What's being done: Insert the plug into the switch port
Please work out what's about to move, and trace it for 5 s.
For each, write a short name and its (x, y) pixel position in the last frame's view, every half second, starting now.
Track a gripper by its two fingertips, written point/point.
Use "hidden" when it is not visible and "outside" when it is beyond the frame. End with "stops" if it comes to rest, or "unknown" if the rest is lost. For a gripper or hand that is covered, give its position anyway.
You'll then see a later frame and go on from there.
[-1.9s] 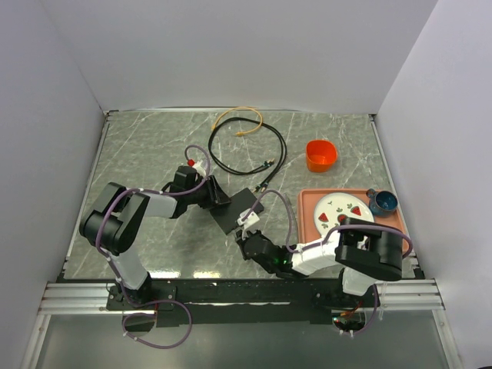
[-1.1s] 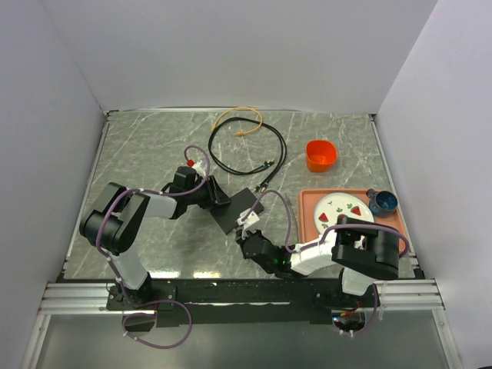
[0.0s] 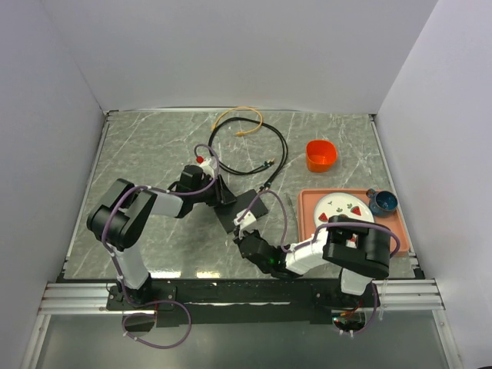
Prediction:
black network switch: (241, 211) (244, 213) (247, 217) (248, 218) (247, 217) (245, 215) (244, 210) (243, 191) stops
thin grey cable with plug: (269, 234) (271, 235) (273, 237) (274, 238) (273, 238) (272, 237) (272, 235) (272, 229) (272, 229) (285, 231) (289, 234)
robot's left gripper: (231, 201)/(236, 200) (235, 204)/(240, 204) (237, 210)/(242, 210) (237, 210)/(242, 210) (237, 208)/(242, 208) (233, 207)/(238, 207) (233, 206)/(238, 206) (248, 226)/(252, 224) (246, 226)/(252, 225) (230, 202)/(237, 201) (237, 159)/(247, 159)
robot's right gripper: (238, 235)/(239, 234) (242, 236)/(243, 235) (247, 241)/(248, 240) (247, 241)/(248, 240) (245, 239)/(247, 238) (246, 237)/(247, 236) (245, 236)/(246, 235) (243, 230)/(244, 229) (247, 232)/(248, 231) (258, 219)/(259, 219) (273, 220)/(274, 220)

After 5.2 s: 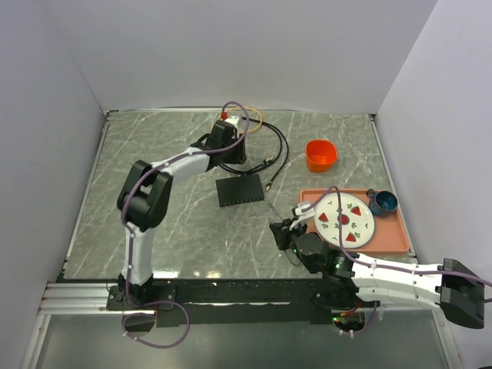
black network switch: (240, 190) (240, 190) (243, 216) (237, 219) (231, 217) stops
yellow cable: (238, 121) (238, 121) (232, 129) (225, 136) (206, 150) stops
black cable: (246, 148) (246, 148) (224, 170) (202, 181) (189, 194) (187, 196) (187, 196) (187, 196) (187, 195) (188, 194) (190, 191)
black cable: (249, 152) (249, 152) (230, 169) (209, 181) (191, 194) (188, 196) (188, 196) (188, 196) (189, 195) (189, 194) (192, 190)
thin grey cable with plug: (291, 234) (291, 236) (284, 245) (278, 245) (277, 241) (277, 244) (277, 247) (273, 247) (271, 247) stops
robot's left gripper: (235, 157)/(245, 158) (230, 167)/(240, 168) (233, 200)/(242, 200) (224, 210)/(237, 209) (213, 208)/(231, 207) (218, 196)/(235, 195) (208, 203)/(230, 201) (208, 206)/(229, 203) (216, 203)/(235, 202) (220, 202)/(237, 201) (222, 203)/(238, 202)
robot's right gripper: (272, 224)/(273, 224) (269, 232)/(271, 232) (266, 234)/(268, 234) (259, 231)/(260, 231) (252, 222)/(253, 221) (253, 226)/(254, 226) (249, 236)/(251, 236) (243, 244)/(244, 243) (242, 241)/(244, 240) stops

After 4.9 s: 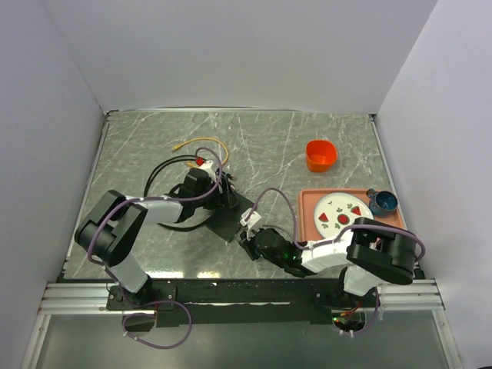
black network switch: (230, 217) (238, 213) (240, 213) (242, 213) stops
black cable: (189, 193) (198, 181) (198, 181) (198, 181) (199, 182) stops
black cable: (191, 191) (201, 179) (202, 180) (203, 181) stops
robot's left gripper: (222, 203)/(238, 202) (227, 203)/(242, 202) (226, 206)/(241, 206) (228, 206)/(242, 206) (228, 207)/(244, 207) (231, 209)/(246, 210) (227, 210)/(246, 209) (221, 209)/(240, 204) (201, 201)/(222, 194) (210, 181)/(223, 178) (226, 182)/(238, 181)
robot's right gripper: (240, 241)/(241, 240) (241, 238)/(242, 237) (245, 237)/(246, 236) (245, 238)/(246, 237) (246, 238)/(247, 237) (248, 237)/(249, 237) (248, 238)/(249, 237) (245, 240)/(256, 233) (244, 237)/(264, 226) (256, 209)/(278, 203) (259, 206)/(281, 201)

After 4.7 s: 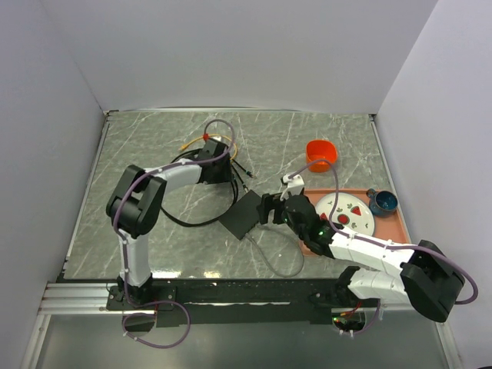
yellow cable: (211, 148) (211, 148) (212, 148) (214, 146) (214, 146) (214, 146) (214, 146) (215, 146) (216, 145) (217, 143) (219, 142)
black cable: (198, 188) (200, 183) (189, 169) (213, 186) (217, 189) (217, 189) (217, 189) (218, 187) (225, 183) (231, 180) (234, 177)
black cable: (203, 187) (203, 182) (202, 177) (216, 184) (218, 187) (218, 188) (218, 188) (218, 187) (219, 186) (220, 184) (223, 181)
robot's left gripper: (217, 181)/(231, 179) (233, 181)/(233, 181) (220, 150)/(221, 150) (245, 192)/(245, 192) (251, 194)/(251, 194) (252, 193)/(252, 193) (249, 191)/(249, 191) (250, 193)/(250, 193) (252, 192)/(253, 196) (220, 158)/(235, 167) (235, 163)/(253, 167)
robot's right gripper: (258, 207)/(280, 202) (259, 206)/(282, 201) (258, 206)/(279, 198) (258, 195)/(269, 182) (256, 196)/(259, 188) (259, 194)/(262, 185) (257, 199)/(259, 189) (244, 212)/(242, 202) (240, 205)/(240, 205) (264, 160)/(264, 160) (274, 167)/(274, 167)

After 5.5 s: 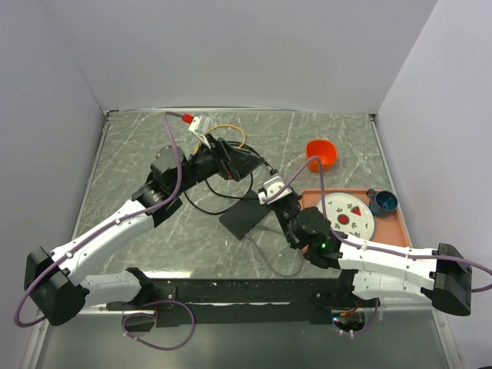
yellow cable: (221, 139) (221, 139) (222, 139) (222, 139) (223, 139) (223, 138) (223, 138) (223, 138) (223, 138) (232, 143) (234, 144)
black cable: (234, 176) (234, 176) (234, 177) (235, 178) (238, 178) (240, 179) (242, 182) (243, 184) (248, 183) (288, 180) (282, 192)
black cable: (227, 178) (227, 177) (228, 176) (230, 175) (236, 175) (239, 175) (239, 175) (239, 175) (239, 175) (245, 173) (246, 173)
robot's left gripper: (250, 153)/(263, 158) (271, 163)/(279, 166) (263, 165)/(264, 165) (255, 173)/(256, 173) (250, 182)/(250, 183) (250, 191)/(250, 192) (254, 191)/(254, 192) (258, 191)/(258, 192) (241, 169)/(251, 190) (230, 176)/(247, 189) (216, 185)/(237, 187)
robot's right gripper: (273, 172)/(273, 172) (270, 174)/(270, 174) (269, 177)/(269, 177) (258, 190)/(273, 177) (260, 201)/(269, 176) (263, 214)/(260, 195) (257, 204)/(254, 192) (254, 199)/(254, 199) (266, 176)/(266, 176) (360, 152)/(360, 152) (326, 166)/(326, 166)

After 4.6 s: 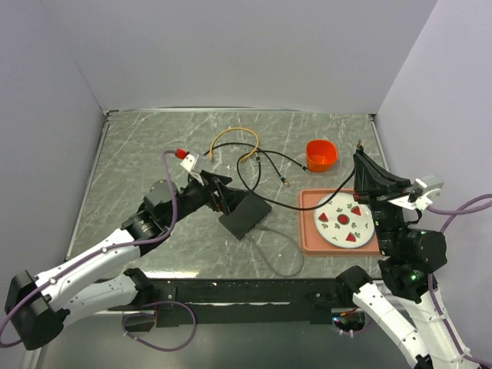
yellow cable: (234, 144) (234, 144) (234, 144) (238, 149) (277, 178) (282, 184) (282, 184) (280, 182) stops
black cable: (296, 179) (278, 195) (278, 188) (315, 139) (392, 187) (383, 174) (351, 151) (334, 146) (318, 140) (312, 152) (303, 164)
black cable: (246, 173) (246, 173) (246, 173) (249, 172) (254, 191) (254, 191) (254, 190) (254, 188) stops
robot's left gripper: (230, 178)/(248, 190) (218, 188)/(239, 189) (221, 193)/(242, 193) (214, 185)/(235, 185) (249, 199)/(262, 207) (273, 233)/(273, 233) (286, 234)/(286, 234) (283, 156)/(283, 156) (236, 53)/(236, 53) (230, 188)/(241, 188) (223, 193)/(237, 195)
robot's right gripper: (360, 152)/(360, 152) (320, 174)/(320, 174) (318, 163)/(318, 163) (371, 58)/(371, 58) outside outside (407, 51)/(407, 51) (422, 103)/(422, 103) (412, 114)/(412, 114) (349, 132)/(349, 132) (285, 205)/(285, 205)

